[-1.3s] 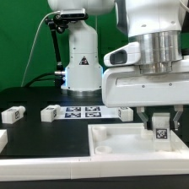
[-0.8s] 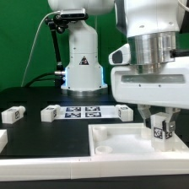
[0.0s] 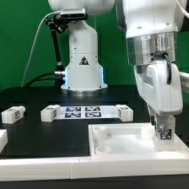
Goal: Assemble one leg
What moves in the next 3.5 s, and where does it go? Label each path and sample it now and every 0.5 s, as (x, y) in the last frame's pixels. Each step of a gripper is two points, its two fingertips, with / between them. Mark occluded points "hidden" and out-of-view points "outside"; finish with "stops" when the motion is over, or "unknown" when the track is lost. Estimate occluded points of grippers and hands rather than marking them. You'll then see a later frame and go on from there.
white table leg with tags: (165, 132) (165, 132) (165, 132) (165, 132) (161, 132) (150, 132) (137, 132) (138, 132)
white square tabletop: (132, 142) (132, 142) (132, 142) (132, 142) (129, 141) (122, 139) (113, 138) (114, 139)
gripper: (157, 125)/(161, 129) (150, 124)/(166, 132) (147, 125)/(180, 129) (146, 127)/(182, 127) (155, 127)/(171, 127) (141, 126)/(156, 128) (131, 125)/(144, 128) (124, 124)/(152, 130)

